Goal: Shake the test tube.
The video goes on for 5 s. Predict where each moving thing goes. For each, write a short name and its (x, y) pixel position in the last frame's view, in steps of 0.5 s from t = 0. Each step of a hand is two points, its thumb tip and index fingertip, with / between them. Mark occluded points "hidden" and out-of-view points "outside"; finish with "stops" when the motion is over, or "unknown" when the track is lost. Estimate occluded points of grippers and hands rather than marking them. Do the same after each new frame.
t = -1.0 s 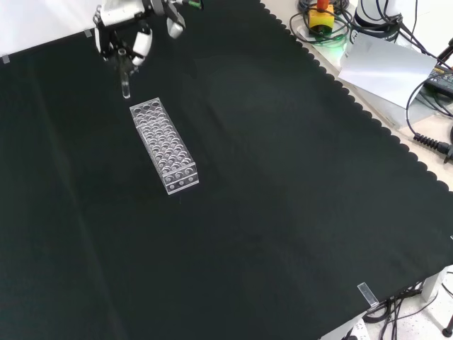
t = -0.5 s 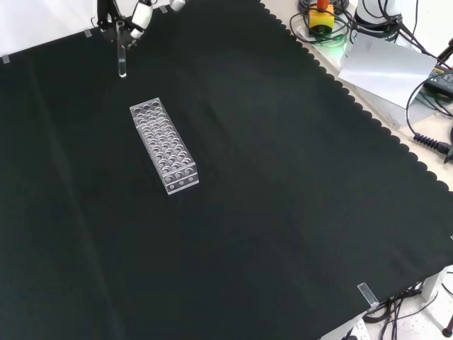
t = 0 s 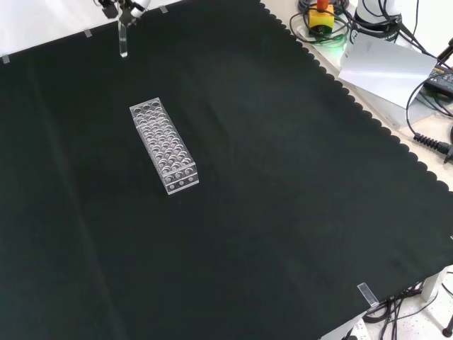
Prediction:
clear glass test tube: (122, 28) (128, 6) hidden hidden (132, 10) (132, 12) (132, 14) (144, 32) (141, 16) (142, 9) (145, 7)
white and black robot hand: (113, 13)/(130, 21) outside outside outside outside outside (123, 0)/(140, 2) (134, 18)/(152, 24) outside outside outside

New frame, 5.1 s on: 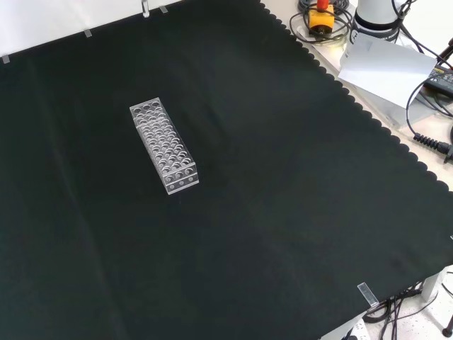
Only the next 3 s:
clear glass test tube: (145, 6) (144, 27) (149, 54) (141, 33) (141, 26) (141, 20) (141, 13)
white and black robot hand: outside (133, 13)/(151, 20) (139, 38)/(156, 44) (130, 18)/(147, 25) (129, 12)/(146, 17) (129, 6)/(145, 10) (129, 0)/(144, 2)

